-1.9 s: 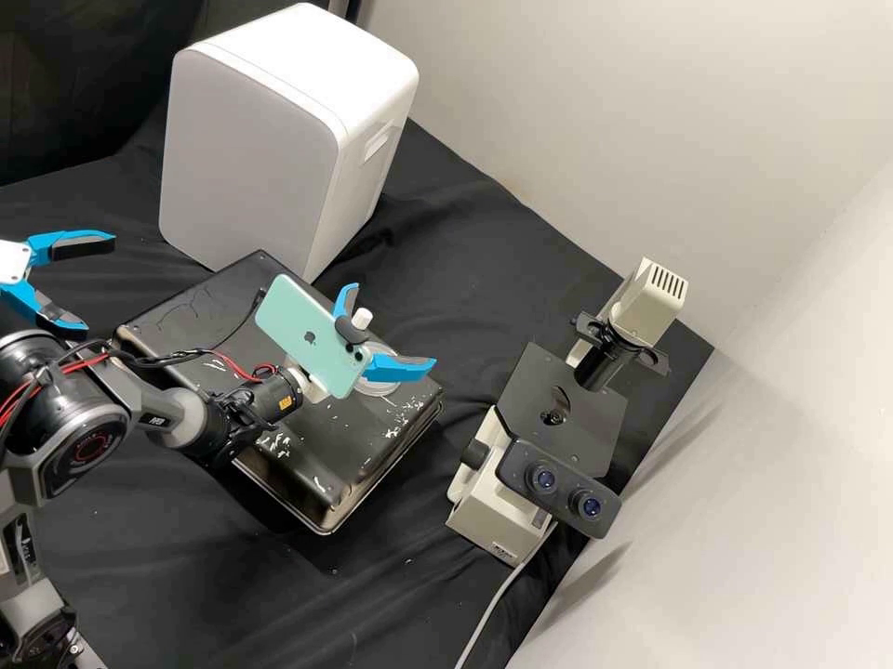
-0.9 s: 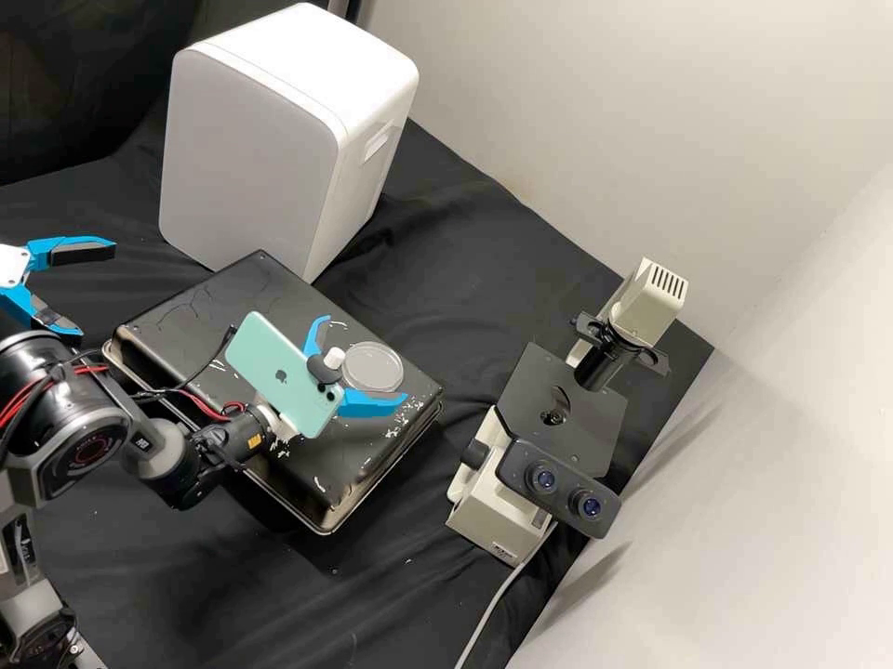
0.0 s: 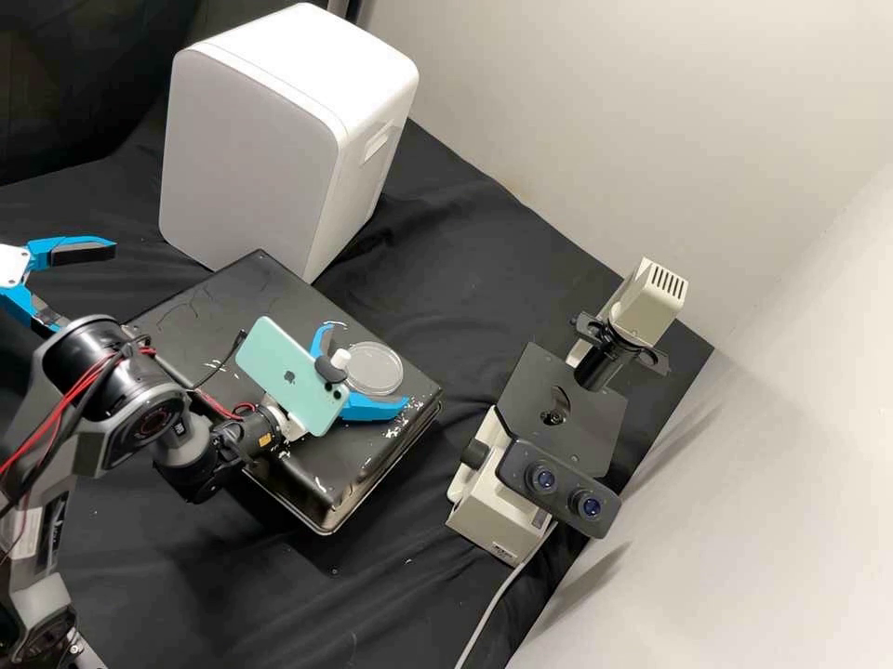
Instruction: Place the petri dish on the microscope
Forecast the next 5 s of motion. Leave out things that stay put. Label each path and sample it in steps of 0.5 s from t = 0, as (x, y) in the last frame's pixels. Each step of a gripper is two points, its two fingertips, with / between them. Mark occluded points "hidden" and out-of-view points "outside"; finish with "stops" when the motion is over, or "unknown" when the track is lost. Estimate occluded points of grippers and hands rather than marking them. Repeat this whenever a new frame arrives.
clear round petri dish: (373, 368) (373, 368) (376, 369) (379, 370) (381, 372) (383, 373) (401, 382) (424, 378) (441, 372) (467, 375) (470, 372)
right blue gripper: (335, 322)/(410, 400) (345, 325)/(421, 398) (354, 328)/(420, 395) (363, 332)/(419, 391) (368, 334)/(419, 391) (371, 335)/(420, 391) (391, 342)/(437, 403) (415, 336)/(459, 401) (432, 332)/(476, 394) (459, 336)/(502, 394) (460, 333)/(507, 390)

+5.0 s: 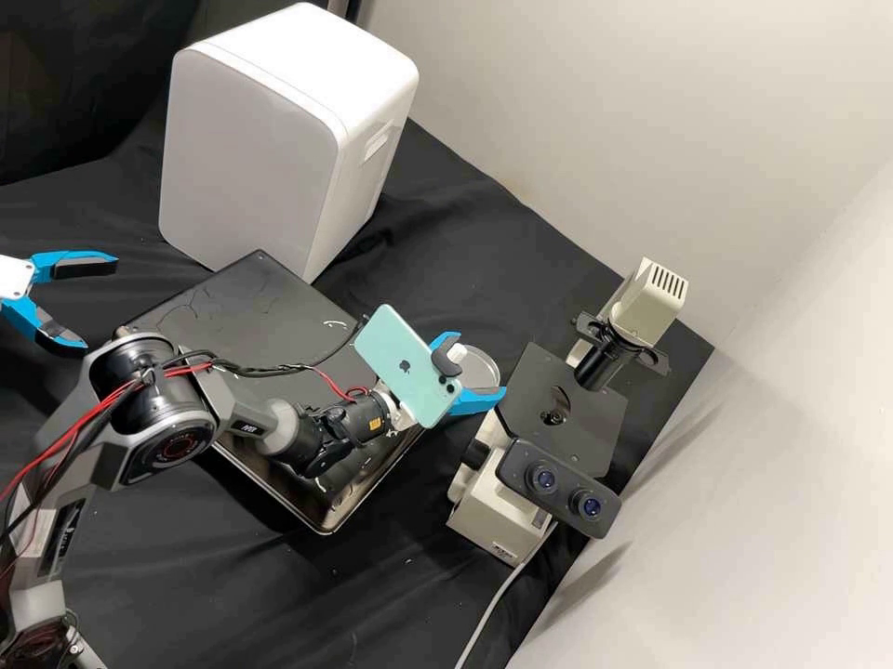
clear round petri dish: (470, 372) (470, 364) (473, 361) (490, 390) (505, 387) (517, 385) (529, 386) (538, 388) stops
right blue gripper: (460, 333)/(507, 390) (460, 325)/(507, 383) (462, 322)/(509, 381) (482, 351)/(525, 413) (496, 349)/(539, 407) (508, 347)/(551, 403) (519, 349)/(564, 403) (527, 349)/(574, 404) (521, 346)/(576, 409) (514, 343)/(578, 414) (506, 346)/(571, 426)

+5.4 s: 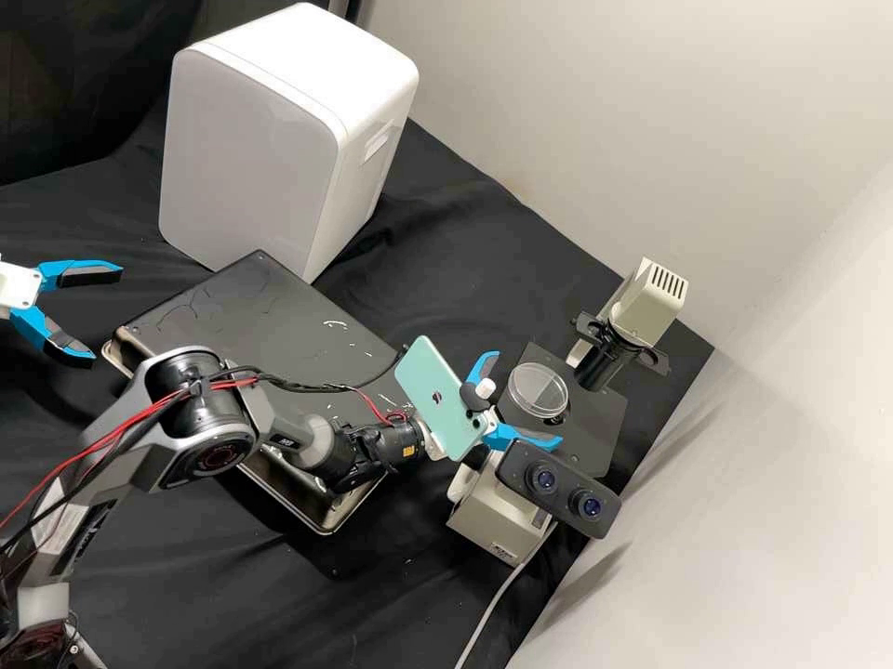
right blue gripper: (498, 353)/(561, 440) (476, 347)/(539, 437) (453, 326)/(519, 417) (432, 289)/(506, 372) (421, 283)/(497, 356) (424, 294)/(498, 366) (434, 303)/(507, 375) (443, 310)/(512, 380) (444, 312)/(512, 379) (442, 305)/(512, 374) (440, 293)/(511, 364)

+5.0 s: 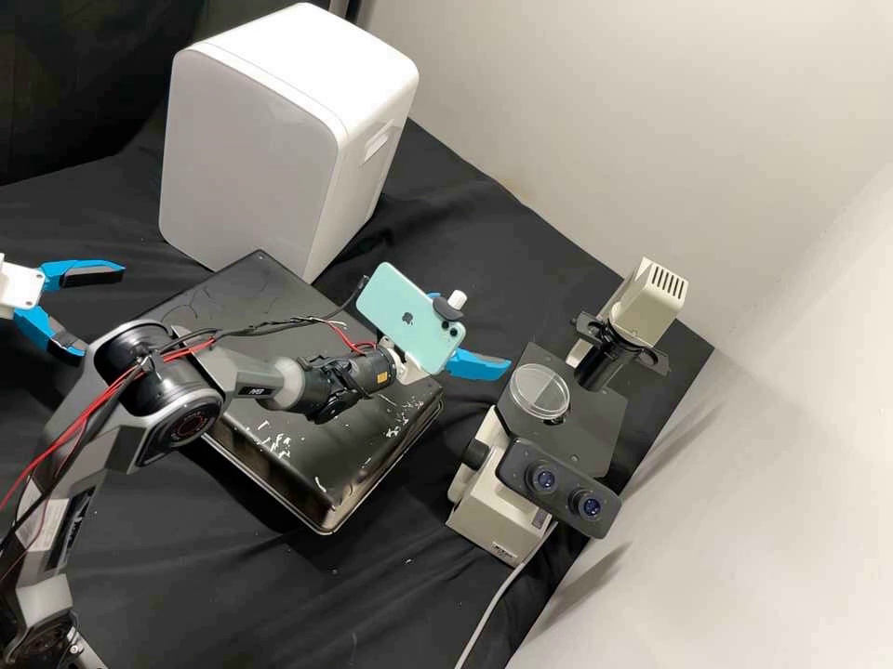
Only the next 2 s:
right blue gripper: (440, 293)/(511, 364) (444, 296)/(516, 368) (454, 305)/(524, 377) stops

